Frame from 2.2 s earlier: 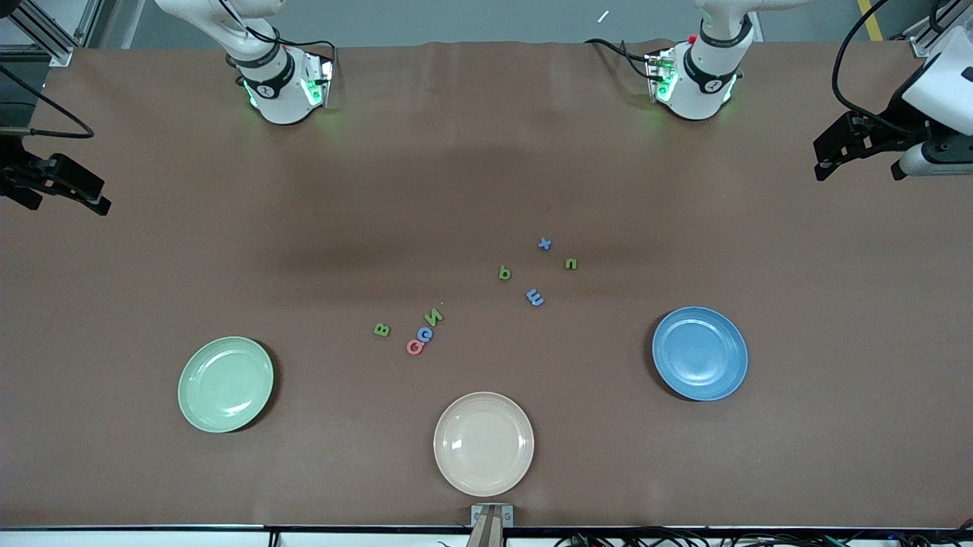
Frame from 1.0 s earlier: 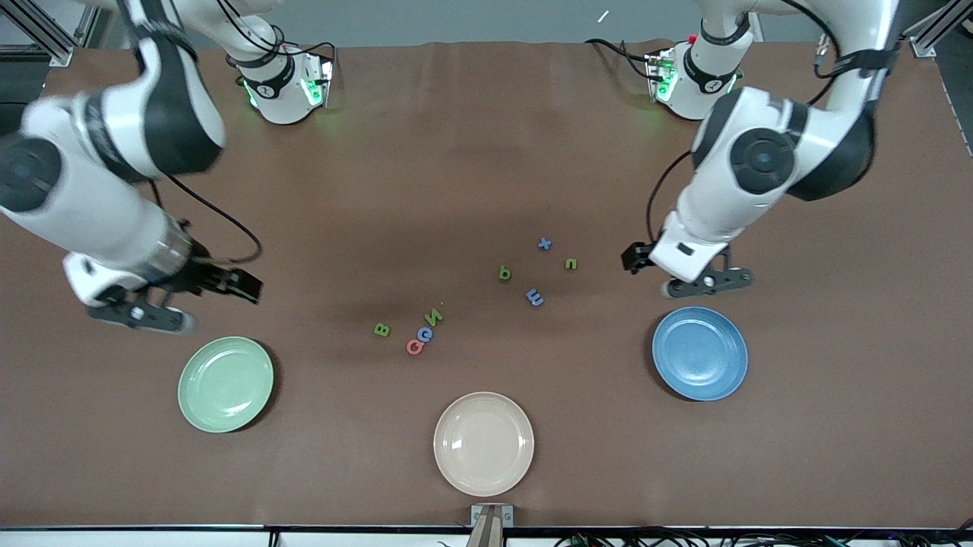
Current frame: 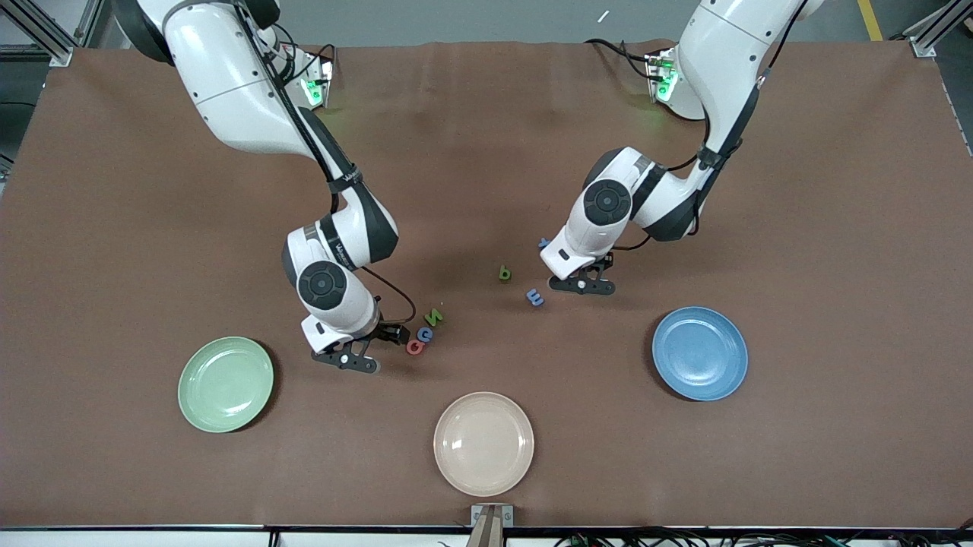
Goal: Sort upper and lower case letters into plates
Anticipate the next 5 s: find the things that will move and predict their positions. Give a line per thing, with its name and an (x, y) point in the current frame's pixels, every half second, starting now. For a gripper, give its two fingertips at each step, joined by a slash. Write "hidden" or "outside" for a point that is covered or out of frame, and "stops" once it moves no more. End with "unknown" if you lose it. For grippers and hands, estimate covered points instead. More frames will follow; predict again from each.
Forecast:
robot's left gripper: (558, 268)/(582, 270) (560, 266)/(582, 268) (563, 264)/(581, 266) (573, 273)/(584, 274) (683, 328)/(695, 326) (732, 338)/(745, 337) (735, 347)/(747, 346) (697, 350)/(727, 347) (598, 327)/(628, 318) (540, 305)/(562, 292) (519, 307)/(538, 294)
robot's right gripper: (359, 332)/(397, 340) (369, 327)/(402, 334) (379, 329)/(395, 333) (343, 342)/(358, 344) (237, 374)/(254, 372) (216, 387)/(250, 382) (287, 371)/(330, 376) (393, 325)/(430, 340) (414, 310)/(448, 326) (424, 317)/(437, 323) (420, 310)/(433, 316)

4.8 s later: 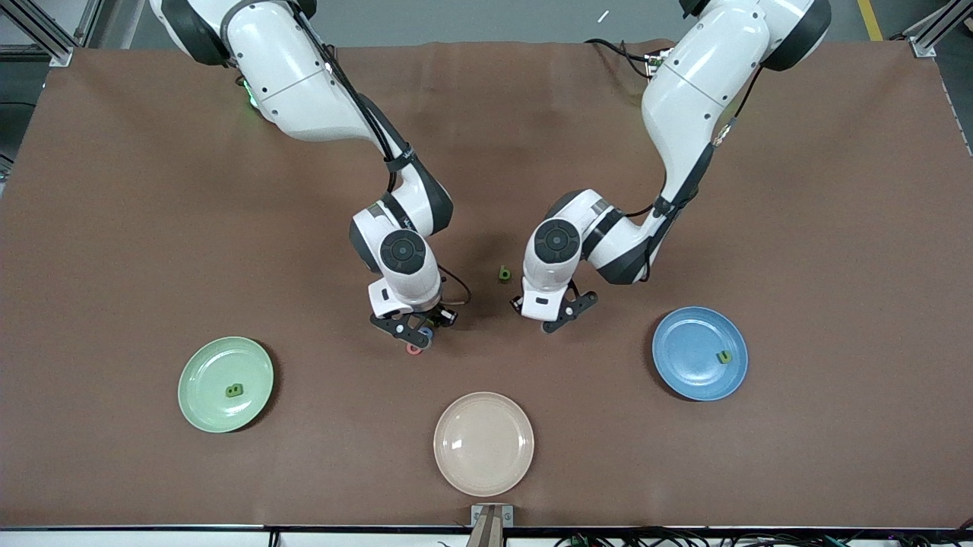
robot's left gripper: (526, 307)/(547, 293) (523, 305)/(532, 298) (592, 346)/(602, 340) (677, 355)/(687, 348) (651, 344)/(678, 328) (565, 293)/(601, 281) (531, 256)/(558, 253) (533, 242)/(555, 240) (538, 246)/(549, 244) (575, 285)/(586, 282) (668, 322)/(679, 318)
robot's right gripper: (424, 316)/(437, 322) (390, 320)/(405, 325) (262, 361)/(278, 362) (220, 373)/(250, 372) (264, 363)/(305, 372) (356, 336)/(390, 358) (418, 326)/(448, 348) (418, 332)/(445, 347) (412, 331)/(438, 343) (417, 333)/(430, 339) (415, 328)/(428, 334)

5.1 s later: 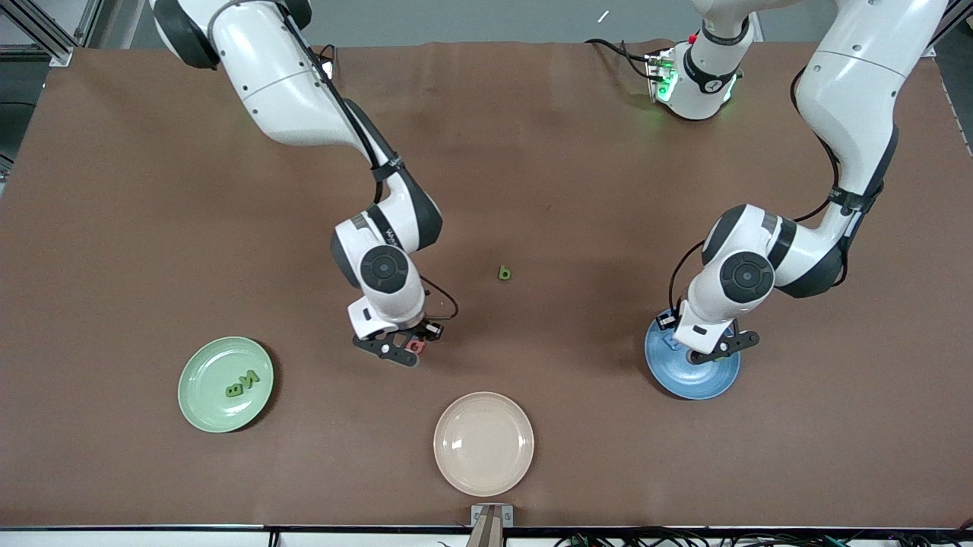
pink uppercase letter Q: (415, 346) (415, 346) (415, 346) (415, 346) (415, 346) (415, 346) (414, 348) (411, 351) hidden hidden (245, 365)
robot's left gripper: (674, 323)/(685, 319) (676, 331)/(707, 320) (573, 305)/(605, 293) (512, 289)/(540, 280) (501, 291)/(526, 287) (493, 282)/(517, 279) (494, 274)/(512, 272) (516, 282)/(527, 280) (632, 339)/(644, 334) (686, 333)/(698, 328) (695, 345)/(728, 334)
robot's right gripper: (407, 332)/(421, 337) (286, 370)/(302, 370) (212, 381)/(231, 377) (262, 372)/(305, 371) (354, 346)/(392, 360) (398, 335)/(432, 353) (408, 341)/(425, 349) (397, 344)/(411, 351) (289, 363)/(306, 366) (213, 370)/(233, 369) (191, 378)/(238, 374)

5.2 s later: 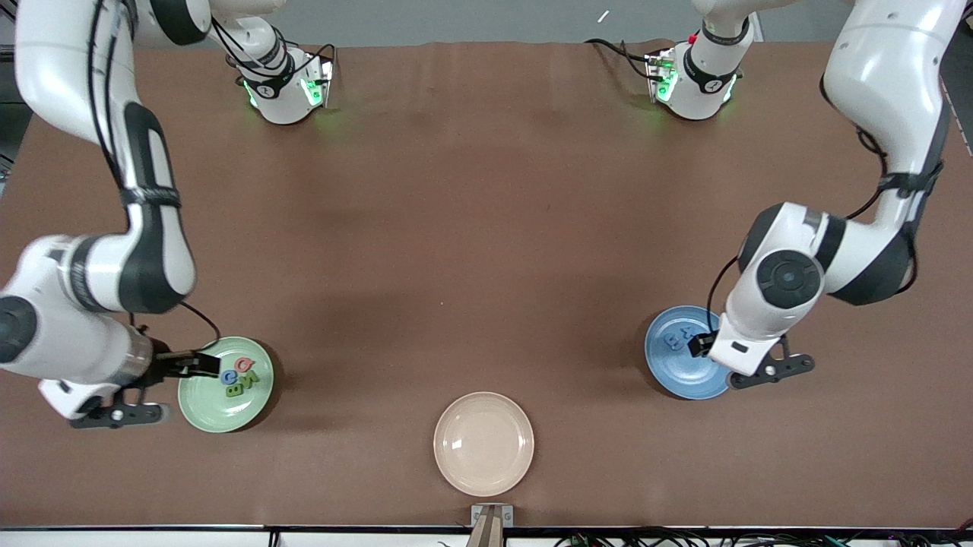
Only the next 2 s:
robot's left gripper: (706, 352)/(751, 339) (800, 320)/(860, 307) (828, 265)/(893, 254) (827, 212)/(887, 202) (815, 190)/(877, 185)
robot's right gripper: (163, 376)/(214, 372) (76, 318)/(136, 315) (29, 262)/(97, 261) (14, 216)/(81, 218) (23, 185)/(89, 188)

